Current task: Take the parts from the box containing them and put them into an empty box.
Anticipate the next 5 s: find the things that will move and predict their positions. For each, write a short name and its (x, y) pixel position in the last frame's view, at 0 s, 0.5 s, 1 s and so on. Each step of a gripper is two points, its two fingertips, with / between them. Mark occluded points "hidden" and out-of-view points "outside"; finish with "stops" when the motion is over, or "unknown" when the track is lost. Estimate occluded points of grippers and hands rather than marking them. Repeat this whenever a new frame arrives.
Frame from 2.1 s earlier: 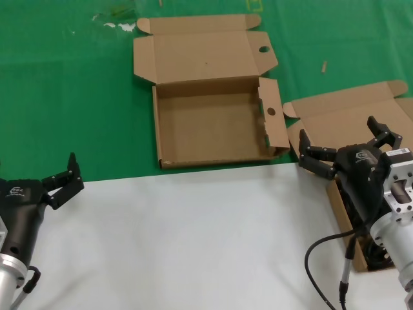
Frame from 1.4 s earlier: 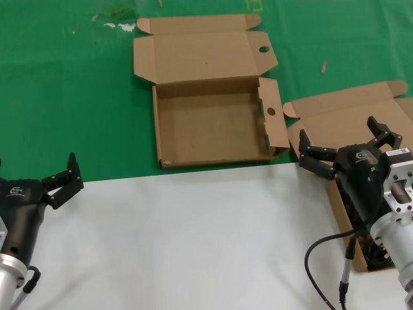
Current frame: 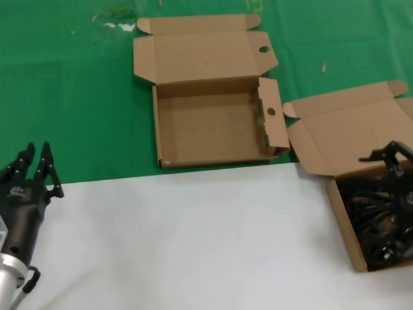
bundled black power cord: (404, 240) (404, 240) (404, 240) (404, 240) (404, 240) (401, 236) (404, 197) (311, 105) (249, 101) (216, 104) (217, 112)
robot's right gripper: (364, 237)/(362, 165) outside/(392, 179) outside/(404, 192) outside/(403, 204) outside/(403, 219) (406, 242)/(401, 230) (411, 202)/(409, 197) (324, 110)/(323, 105) (245, 98)/(244, 93) (219, 106)/(218, 102) (219, 112)/(218, 106)

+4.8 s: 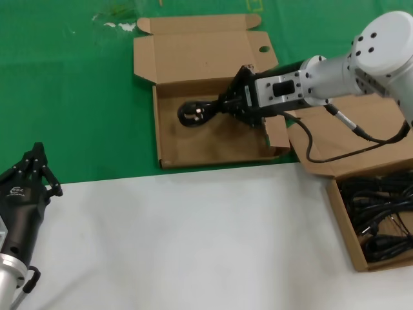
bundled black power cord: (217, 108) (217, 118) stops
robot's left gripper: (35, 144)/(39, 144) (35, 144)/(39, 144) (35, 144)/(39, 144) (33, 144)/(41, 144) (24, 145)/(49, 145) (8, 150)/(62, 149) outside/(68, 152) stops
robot's right gripper: (219, 110)/(218, 106) (220, 104)/(219, 92) (223, 104)/(229, 70) (223, 118)/(237, 60) (216, 119)/(246, 58) (222, 116)/(267, 63) (244, 116)/(300, 76) (278, 124)/(341, 100) (305, 135)/(371, 122) stops

